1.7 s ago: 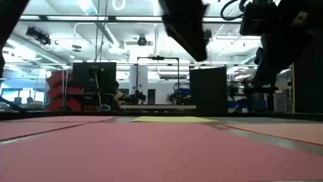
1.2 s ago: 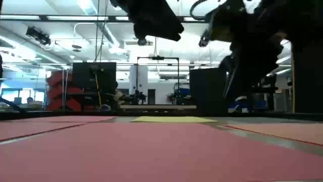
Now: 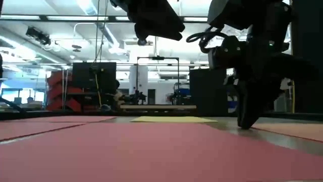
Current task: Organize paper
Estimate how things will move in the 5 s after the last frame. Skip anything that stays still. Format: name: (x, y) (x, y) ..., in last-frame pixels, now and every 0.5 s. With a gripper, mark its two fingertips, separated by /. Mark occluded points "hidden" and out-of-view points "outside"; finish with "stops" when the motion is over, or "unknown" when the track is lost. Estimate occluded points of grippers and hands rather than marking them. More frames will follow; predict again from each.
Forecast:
orange paper sheet: (302, 131) (306, 129) (309, 128) stops
pinkish-red paper sheet: (149, 153) (149, 153) (149, 153) (149, 153) (149, 153) (149, 153) (149, 153) (149, 153) (149, 153) (149, 153) (157, 153)
robot's left gripper: (181, 36)/(183, 29) (181, 36)/(184, 29) (181, 36)/(184, 28) (183, 33)/(186, 25) (183, 33)/(186, 25) (183, 33)/(186, 25) (183, 33)/(186, 25) (183, 34)/(186, 25) (169, 53)/(171, 46) (172, 110)/(174, 105) (166, 135)/(168, 136)
robot's right gripper: (251, 135)/(249, 134) (256, 120)/(254, 119) (285, 113)/(281, 113) outside outside outside outside outside (264, 26)/(260, 30) (242, 5)/(240, 9) (232, 12)/(230, 15)

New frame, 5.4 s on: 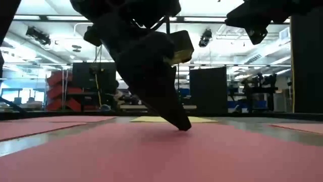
pinkish-red paper sheet: (166, 153) (172, 151) (173, 150) (173, 150) (174, 150) (180, 152) (186, 153) (189, 153) stops
robot's left gripper: (186, 131)/(188, 132) (198, 122)/(202, 121) (199, 82)/(202, 77) (152, 28)/(153, 26) (141, 31)/(141, 31) (141, 31)/(141, 31) (141, 32)/(141, 31) (138, 38)/(138, 38) (93, 83)/(93, 83) (74, 96)/(74, 96) (50, 91)/(50, 91)
robot's right gripper: (228, 15)/(227, 18) (228, 14)/(226, 18) (229, 20)/(228, 23) (200, 53)/(199, 55) (204, 114)/(203, 115) (235, 135)/(233, 135) (238, 130)/(236, 130) (209, 104)/(207, 105) (166, 77)/(166, 78) (135, 71)/(135, 72) (108, 100)/(109, 102)

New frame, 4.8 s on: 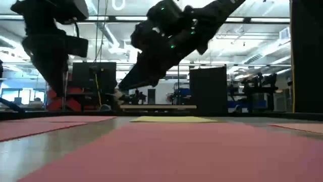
robot's left gripper: (61, 96)/(61, 96) (23, 87)/(23, 87) (58, 83)/(58, 83) (89, 103)/(88, 105) (96, 122)/(94, 125) (92, 127)/(91, 128) (95, 123)/(94, 124) (93, 122)/(92, 123) (92, 118)/(91, 118) (73, 114)/(71, 115) (74, 116)/(68, 116)
robot's right gripper: (119, 87)/(119, 89) (95, 92)/(98, 96) (101, 97)/(105, 100) (133, 76)/(137, 77) (138, 72)/(140, 74) (139, 78)/(141, 80) (137, 76)/(139, 78) (136, 75)/(138, 77) (134, 74)/(136, 76) stops

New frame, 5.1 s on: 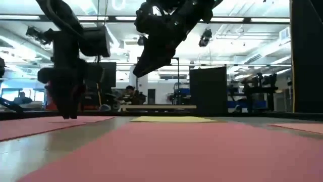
red paper sheet: (68, 119) (75, 118) (80, 117) (82, 118) (82, 118) (84, 117) (84, 117) (84, 117) (85, 117) stops
robot's left gripper: (73, 119)/(66, 119) (85, 123)/(80, 124) (96, 115)/(94, 115) (93, 114)/(91, 115) (88, 116)/(85, 117) (90, 121)/(87, 123) (90, 122)/(87, 123) (91, 121)/(88, 122) (92, 120)/(90, 121) stops
robot's right gripper: (134, 74)/(136, 76) (134, 74)/(136, 76) (127, 93)/(130, 96) (120, 97)/(123, 100) (119, 97)/(122, 101) (119, 97)/(122, 101) (122, 97)/(125, 101) (121, 102)/(125, 107) (126, 106)/(131, 110) (120, 113)/(124, 118) (116, 106)/(120, 111)

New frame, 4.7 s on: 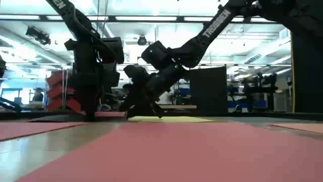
robot's left gripper: (94, 120)/(92, 120) (91, 120)/(89, 120) (91, 112)/(88, 110) (96, 103)/(93, 101) (106, 102)/(105, 100) (114, 91)/(114, 94) (110, 96)/(110, 101) (111, 97)/(112, 102) (111, 98)/(112, 101) (112, 98)/(112, 99) (112, 97)/(112, 97)
robot's right gripper: (119, 111)/(123, 116) (117, 107)/(118, 109) (115, 103)/(115, 103) stops

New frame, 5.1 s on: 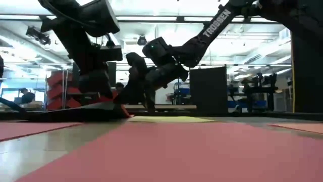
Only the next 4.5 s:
red paper sheet: (86, 110) (87, 109) (88, 107) (89, 106) (90, 104) (89, 102) (89, 101) (89, 97) (91, 91) (93, 87)
robot's left gripper: (112, 97)/(112, 97) (110, 98)/(110, 98) (111, 93)/(111, 93) (112, 88)/(112, 88) (117, 83)/(117, 83) (106, 68)/(106, 69) (66, 80)/(66, 81) (59, 94)/(60, 99) (66, 93)/(66, 94) (81, 51)/(81, 51)
robot's right gripper: (114, 100)/(114, 100) (120, 94)/(121, 100) (129, 83)/(131, 85) (116, 96)/(118, 93) (114, 95)/(115, 94) (116, 95)/(116, 95) (116, 94)/(116, 94) (115, 94)/(115, 94) (110, 85)/(110, 85) (105, 64)/(105, 64)

